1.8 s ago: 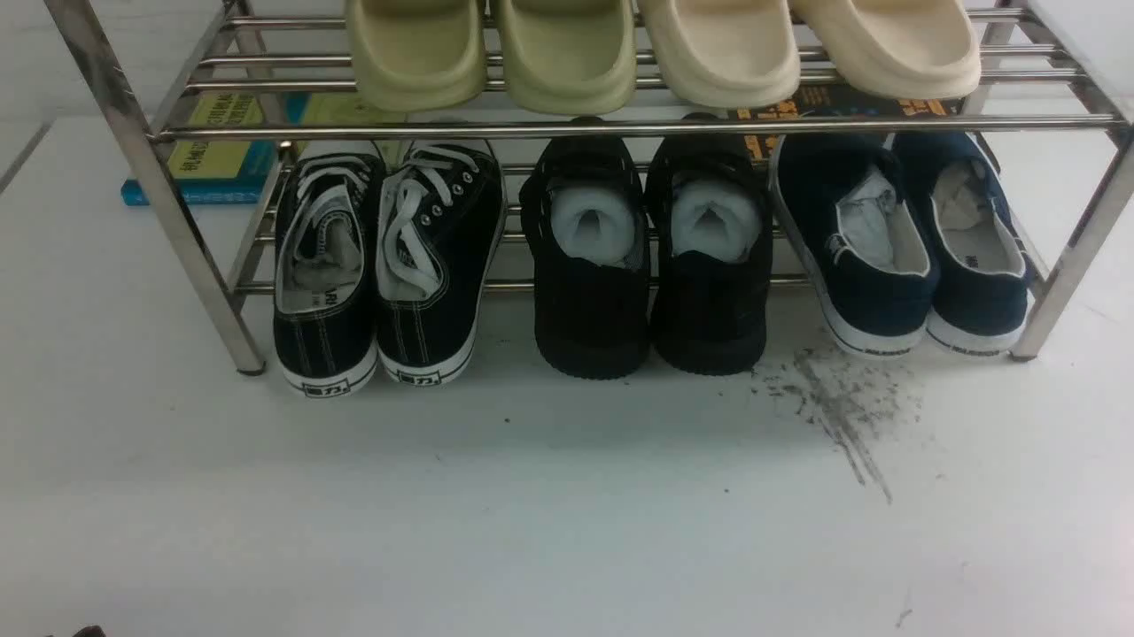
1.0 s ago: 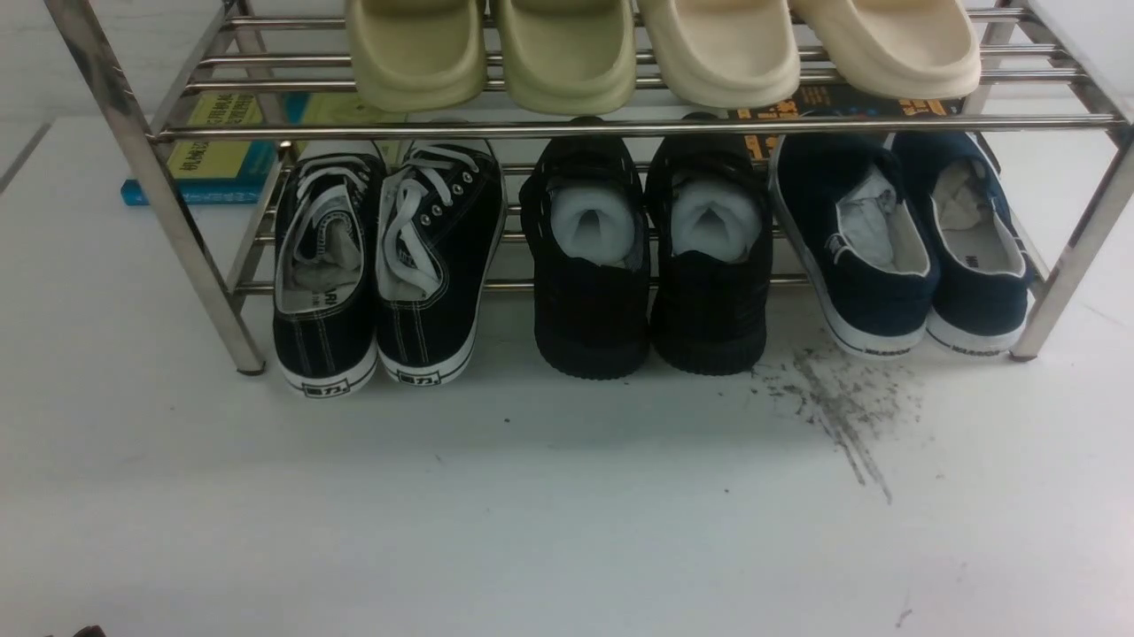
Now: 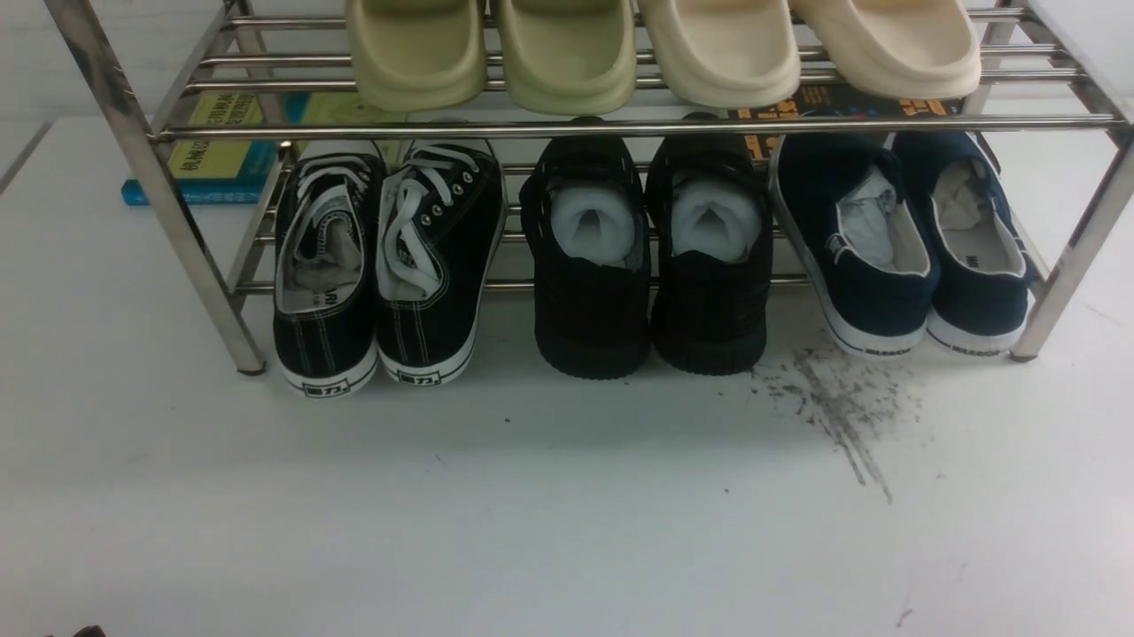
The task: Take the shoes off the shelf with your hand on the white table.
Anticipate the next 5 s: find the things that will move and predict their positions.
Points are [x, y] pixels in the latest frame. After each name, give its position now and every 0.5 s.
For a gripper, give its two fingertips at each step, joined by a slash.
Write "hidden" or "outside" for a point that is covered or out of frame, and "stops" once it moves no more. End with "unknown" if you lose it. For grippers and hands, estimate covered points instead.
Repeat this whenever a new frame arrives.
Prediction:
robot's right gripper: outside outside outside [903, 531]/[906, 530] [720, 428]/[729, 422] [556, 322]/[606, 295] [541, 293]/[594, 263] [523, 280]/[589, 236] [544, 319]/[593, 278] [576, 292]/[578, 291] [557, 318]/[559, 317]

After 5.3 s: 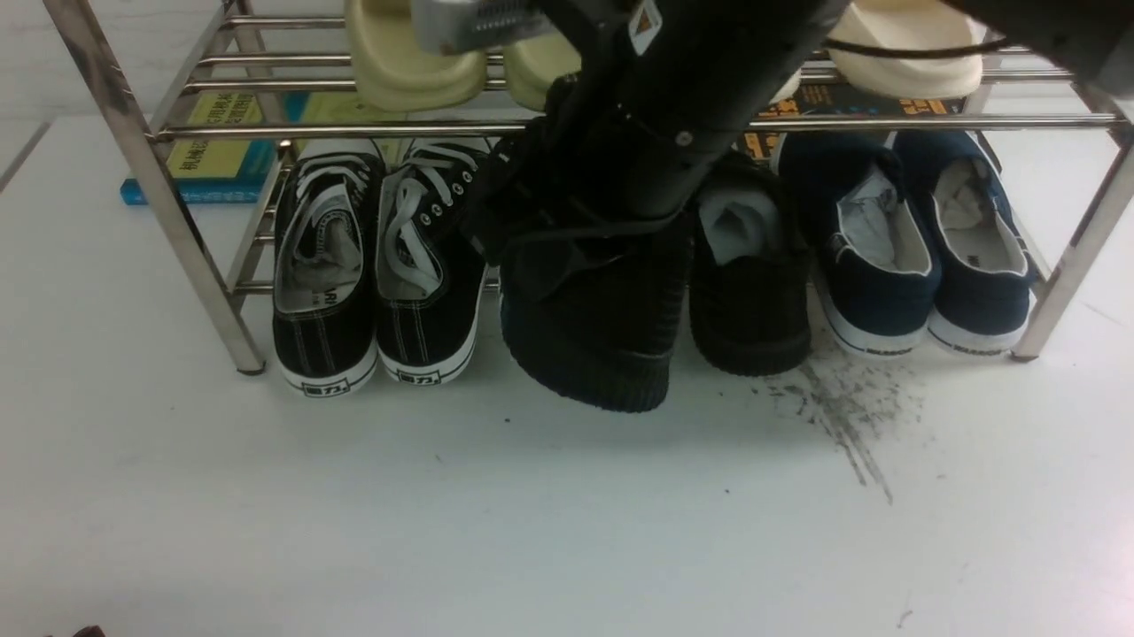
black knit sneaker: [581, 253] [611, 383] [641, 513] [624, 515] stops
black knit sneaker: [732, 246] [732, 246] [732, 246] [732, 246] [732, 246] [732, 246] [732, 247] [733, 264] [740, 318] [778, 421] [800, 467]
robot's right gripper: [535, 273]/[539, 271] [566, 567]/[571, 562] [583, 616]/[588, 612] [566, 624]/[573, 620] [526, 580]/[616, 533] [647, 257]/[742, 232] [670, 266]/[736, 249] [700, 290]/[713, 285] [709, 314]/[712, 312] [741, 406]/[745, 404] [808, 565]/[812, 564]

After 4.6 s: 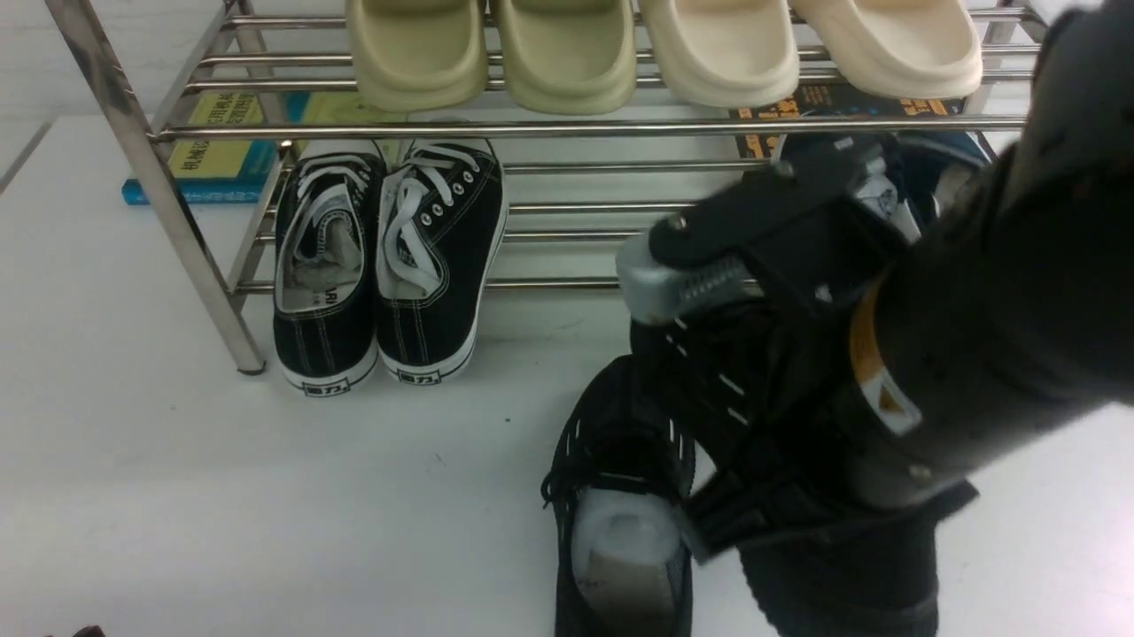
black knit sneaker: [797, 464] [800, 468] [798, 479] [788, 498] stops
robot's right gripper: [780, 484]/[784, 482] [803, 543]/[807, 542] [768, 524]/[773, 522] [751, 561]/[758, 558] [710, 542]/[756, 522] [823, 435]/[878, 412] outside [964, 566]/[964, 566] [949, 584]/[949, 582] [963, 608]/[964, 604] outside

